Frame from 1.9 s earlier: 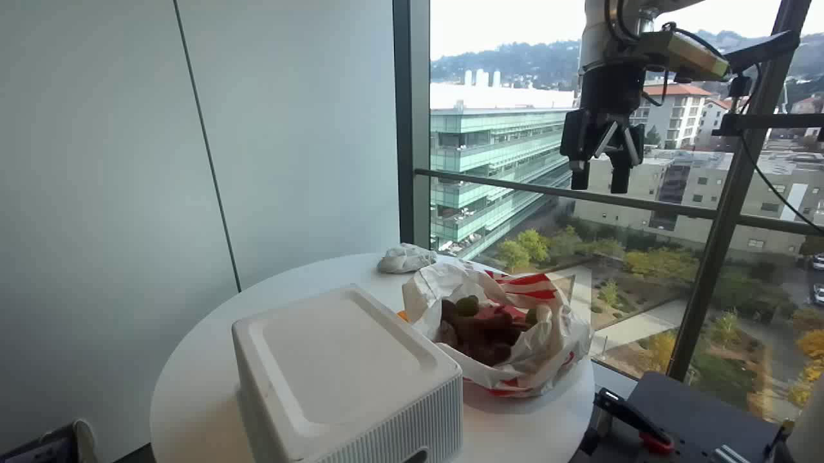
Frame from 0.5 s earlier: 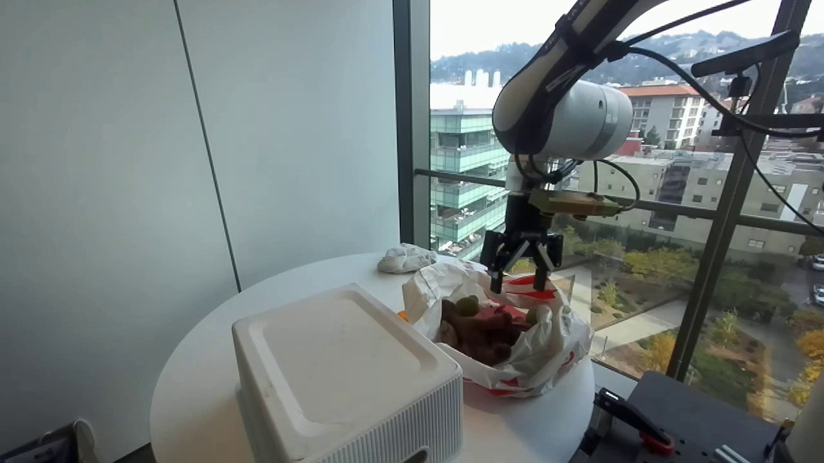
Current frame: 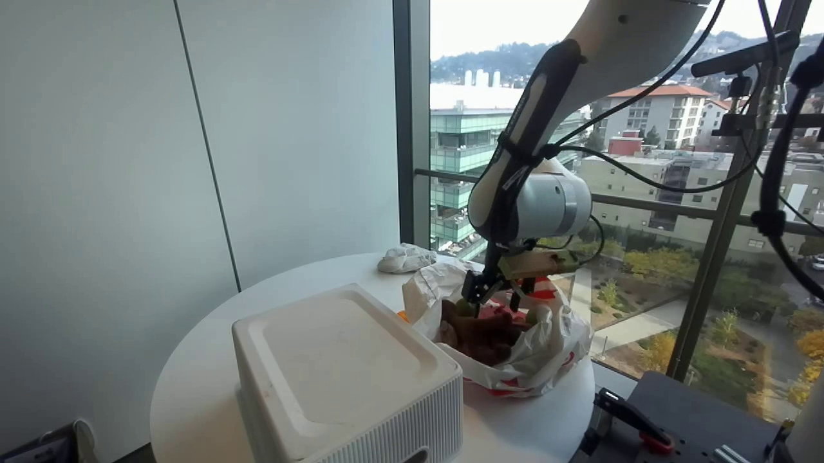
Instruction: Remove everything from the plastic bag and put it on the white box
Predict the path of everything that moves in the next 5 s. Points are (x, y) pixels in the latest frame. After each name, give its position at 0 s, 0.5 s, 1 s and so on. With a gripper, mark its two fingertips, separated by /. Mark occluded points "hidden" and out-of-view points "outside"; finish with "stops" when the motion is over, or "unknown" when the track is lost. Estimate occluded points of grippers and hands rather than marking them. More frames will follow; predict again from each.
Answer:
brown plush animal: (480, 334) (481, 336) (485, 324) (489, 308) (494, 291) (509, 263) (466, 257) (355, 280) (279, 298) (293, 303) (296, 307)
gripper: (512, 310)/(476, 316) (506, 336)/(477, 341) (505, 332)/(496, 333) (513, 324)/(509, 324) (513, 291)/(508, 291) (530, 245)/(526, 245) (498, 231)/(492, 231) (371, 266)/(365, 267) (295, 284)/(290, 287) (313, 283)/(303, 292) (367, 259)/(341, 279)

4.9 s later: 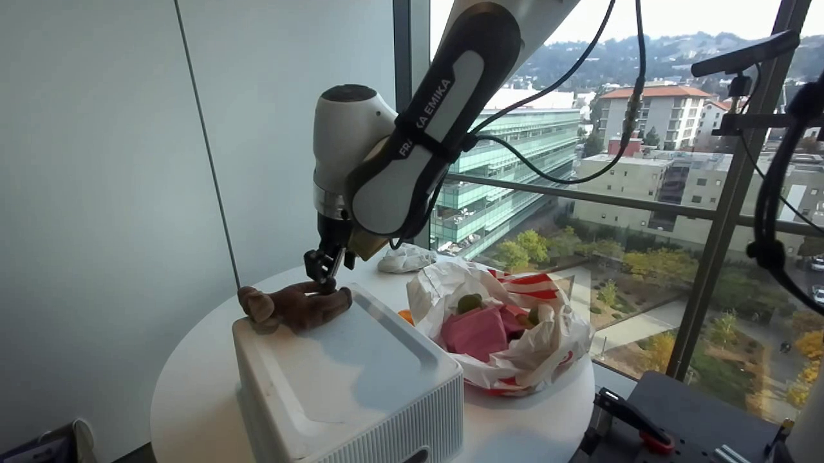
pink cloth: (480, 333) (480, 333) (480, 333) (480, 332) (480, 329) (481, 324) (495, 285) (492, 255) (427, 267) (387, 310) (347, 353)
gripper: (346, 269)/(324, 287) (454, 249)/(424, 269) (517, 290)/(481, 301) (517, 334)/(482, 339) (501, 338)/(487, 340) (498, 320)/(494, 321) (520, 274)/(515, 275) (510, 221)/(505, 222) (437, 240)/(433, 240) (354, 325)/(350, 329) (330, 349)/(319, 362)

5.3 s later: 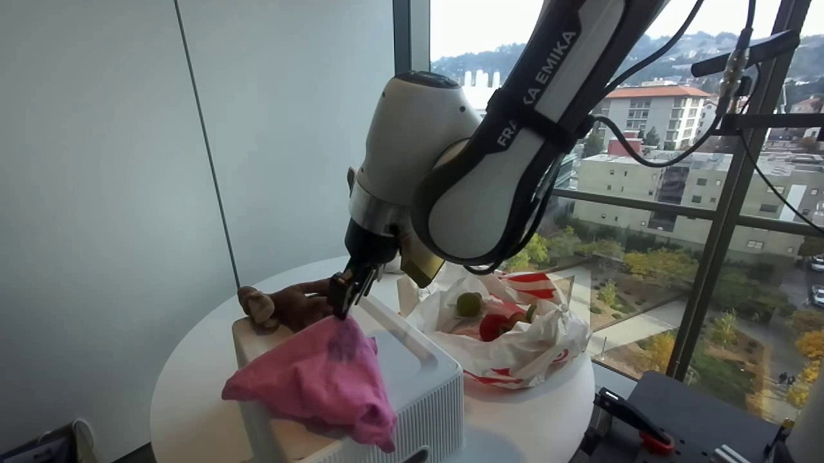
red plush radish with green leaves: (507, 325) (507, 325) (507, 325) (506, 325) (506, 325) (508, 322) (505, 313) (496, 284) (476, 255) (434, 259) (380, 281)
gripper: (360, 293)/(339, 315) (446, 258)/(416, 275) (502, 293)/(467, 304) (510, 312)/(473, 312) (518, 329)/(488, 328) (513, 327)/(503, 327) (506, 308)/(502, 308) (491, 274)/(487, 274) (460, 237)/(455, 236) (384, 248)/(379, 248) (290, 294)/(284, 296)

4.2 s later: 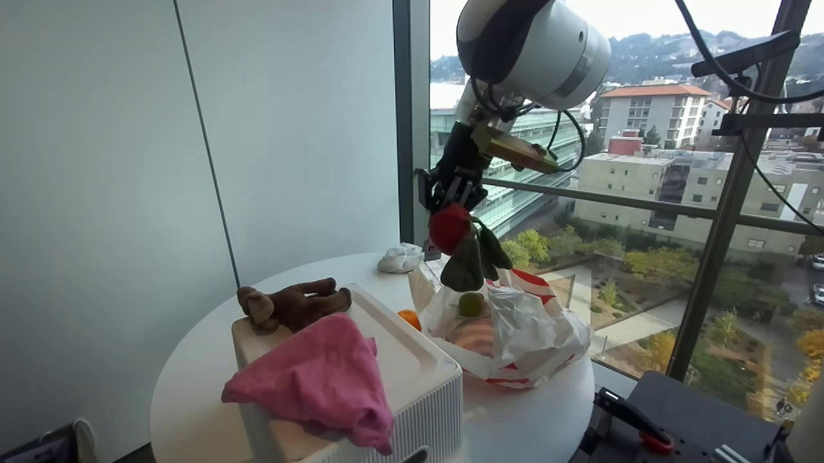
red plush radish with green leaves: (466, 246) (413, 268) (359, 290) (323, 310) (322, 327) (322, 334) stops
gripper: (437, 232)/(432, 231) (340, 267)/(335, 268) (283, 291)/(278, 294) (276, 291)/(268, 295) (291, 284)/(255, 298) (386, 235)/(348, 242) (495, 268)/(458, 275) (501, 304)/(465, 312) (488, 303)/(454, 307) (480, 309)/(448, 307) (481, 302)/(450, 301)

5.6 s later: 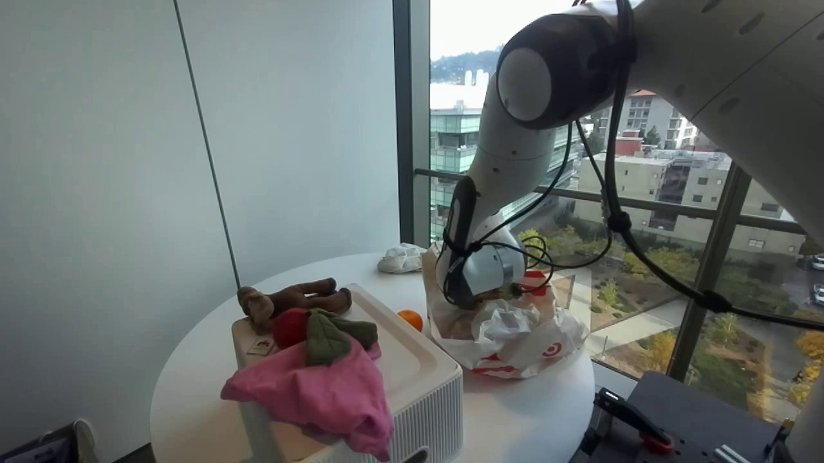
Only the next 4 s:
green lime: hidden hidden (494, 298) (484, 272) (409, 298) (407, 316) (405, 334) stops
gripper: (479, 300)/(456, 301) (502, 300)/(478, 306) (513, 292)/(485, 301) (506, 262)/(478, 268) (428, 288)/(400, 300) (384, 324)/(359, 346) (390, 319)/(359, 351) (406, 292)/(370, 317) (461, 239)/(420, 252)

